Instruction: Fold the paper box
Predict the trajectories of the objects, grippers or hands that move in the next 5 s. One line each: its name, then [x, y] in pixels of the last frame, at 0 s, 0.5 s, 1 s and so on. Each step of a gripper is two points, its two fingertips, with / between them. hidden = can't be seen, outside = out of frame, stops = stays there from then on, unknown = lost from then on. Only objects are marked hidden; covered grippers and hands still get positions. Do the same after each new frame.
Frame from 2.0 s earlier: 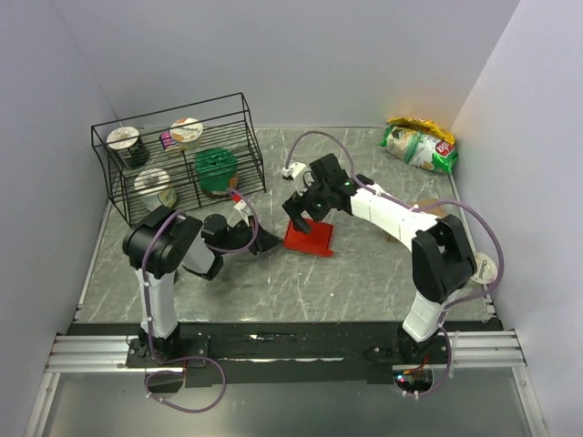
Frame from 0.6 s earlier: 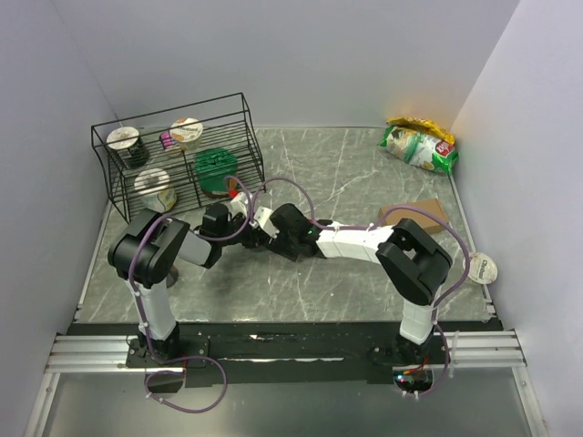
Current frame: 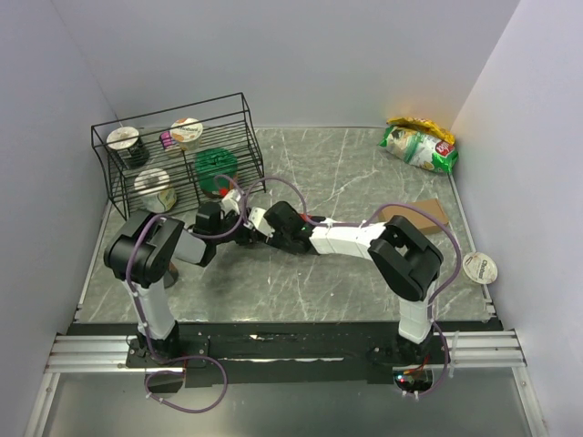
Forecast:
red paper box: [303, 231] [303, 231] [305, 230] [304, 238] [303, 242] stops
robot's left gripper: [267, 235]/[276, 234] [254, 233]/[269, 232] [253, 232]/[268, 228] [262, 235]/[274, 228] [275, 243]/[285, 237] [281, 242]/[287, 239] [280, 241]/[286, 240] [278, 241]/[284, 240] [274, 241]/[286, 239] [277, 241]/[288, 238] [286, 245]/[289, 244]
robot's right gripper: [289, 243]/[295, 229] [289, 240]/[293, 230] [290, 239]/[293, 232] [290, 248]/[291, 243] [290, 250]/[291, 246] [285, 268]/[293, 246] [286, 242]/[307, 228] [312, 247]/[331, 252] [318, 251]/[324, 254] [323, 250]/[323, 250] [323, 250]/[323, 250]

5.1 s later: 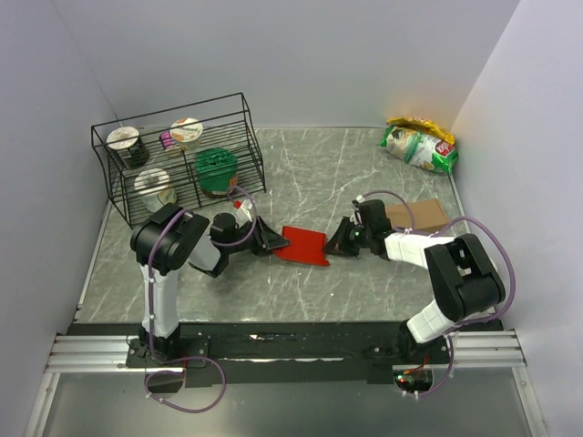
red paper box: [303, 246] [304, 249] [289, 257] [291, 258] [289, 259] [296, 261] [295, 269] [295, 273] stops
robot's left gripper: [287, 245]/[290, 242] [289, 246]/[292, 243] [279, 251]/[281, 247] [273, 258]/[275, 252] [269, 257]/[273, 246] [236, 216]/[245, 207] [266, 232]/[273, 240] [273, 240]/[279, 250] [275, 246]/[279, 252] stops
robot's right gripper: [324, 249]/[324, 250] [306, 243]/[324, 234] [282, 266]/[298, 242] [278, 276]/[288, 253] [284, 262]/[286, 257] [289, 265]/[291, 259] [291, 277]/[292, 271] stops

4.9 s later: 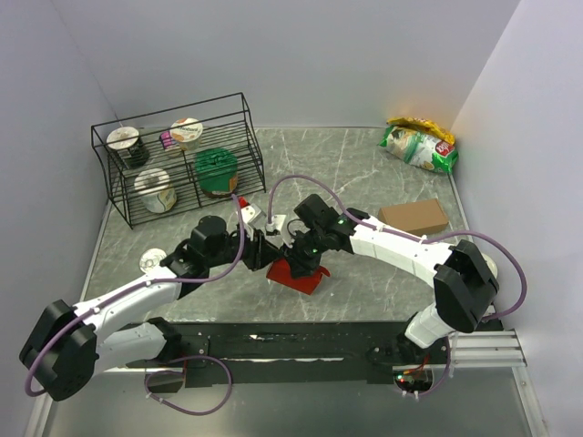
red paper box: [297, 274] [297, 273] [297, 272] [298, 271] [301, 275] [303, 270] [304, 270] [306, 270] [315, 269] stops
robot's left gripper: [277, 249]/[281, 254] [276, 247]/[279, 250] [278, 249]/[278, 249] [278, 250]/[278, 250] [279, 255]/[279, 255] [279, 259]/[279, 259] [288, 254]/[288, 254] [290, 251]/[290, 251] [293, 254]/[293, 254] stops
robot's right gripper: [292, 276]/[293, 270] [291, 275]/[293, 270] [292, 273]/[294, 268] [294, 272]/[296, 266] [295, 276]/[298, 271] [298, 275]/[306, 262] [304, 272]/[318, 253] [302, 273]/[320, 253] [304, 260]/[328, 242] [328, 259]/[346, 250] [338, 265]/[347, 261]

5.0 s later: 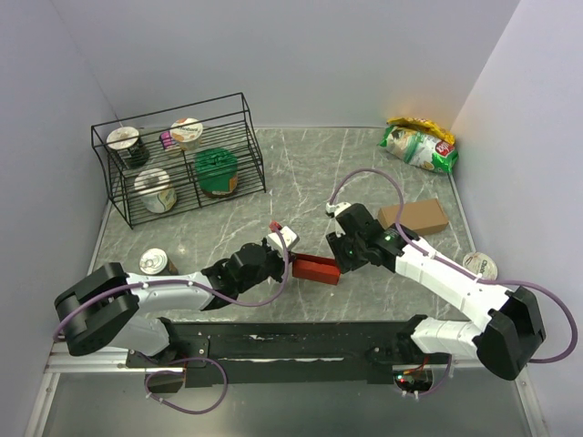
red paper box: [316, 269] [316, 269] [317, 270] [318, 271] [319, 272] [321, 277] [322, 282] stops
robot's left gripper: [295, 255]/[295, 255] [295, 255]/[295, 255] [296, 253]/[296, 253] [294, 254]/[294, 254] [296, 258]/[296, 258] [297, 269]/[297, 269] [299, 270]/[299, 270] [291, 274]/[291, 274] [295, 276]/[295, 276] stops
robot's right gripper: [338, 265]/[347, 260] [343, 264]/[343, 264] [342, 261]/[342, 261] [340, 261]/[340, 261] [329, 263]/[348, 259] [310, 266]/[329, 242] [304, 288]/[313, 259] [305, 284]/[316, 255] [309, 277]/[322, 247] [323, 294]/[330, 274] [317, 303]/[324, 291]

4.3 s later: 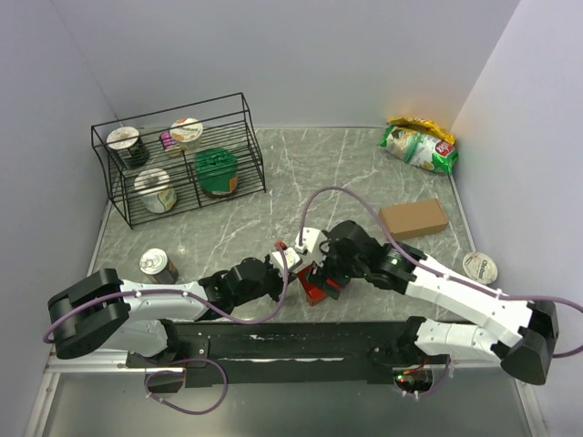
red paper box: [322, 284] [322, 284] [322, 284] [321, 283] [316, 274] [315, 266] [318, 258] [319, 263] [320, 268] [325, 276] [328, 282]
robot's left gripper: [296, 276]/[296, 276] [295, 277]/[295, 277] [293, 280]/[293, 280] [294, 277]/[294, 277] [287, 275]/[287, 275] [286, 261]/[286, 261] [291, 253]/[291, 253] [290, 255]/[290, 255] [292, 256]/[292, 256] [297, 264]/[297, 264] [299, 268]/[299, 268]
robot's right gripper: [316, 286]/[326, 260] [321, 303]/[328, 289] [316, 304]/[323, 294] [312, 292]/[320, 285] [302, 280]/[310, 274] [294, 271]/[311, 263] [307, 251]/[324, 234] [310, 251]/[318, 224] [314, 261]/[323, 232] [313, 264]/[321, 235] [322, 289]/[329, 257]

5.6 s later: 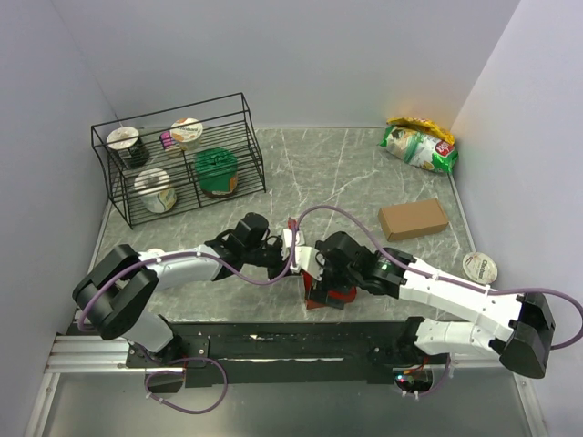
red paper box: [330, 289] [330, 290] [329, 291] [326, 292] [326, 295] [328, 297] [328, 298] [319, 303] [317, 302] [315, 294] [313, 287]
robot's left gripper: [301, 273]/[301, 273] [303, 274]/[303, 274] [303, 276]/[303, 276] [299, 278]/[299, 278] [297, 280]/[297, 280] [301, 278]/[301, 278] [300, 279]/[300, 279] [300, 275]/[300, 277] [300, 256]/[303, 279] [275, 218]/[292, 239] [250, 211]/[270, 219]
robot's right gripper: [323, 297]/[328, 265] [326, 285]/[338, 254] [323, 272]/[333, 241] [320, 276]/[325, 254] [319, 285]/[324, 260] [318, 287]/[322, 258] [323, 293]/[325, 272] [323, 288]/[323, 283] [322, 284]/[323, 283] [319, 283]/[319, 283] [322, 269]/[322, 269]

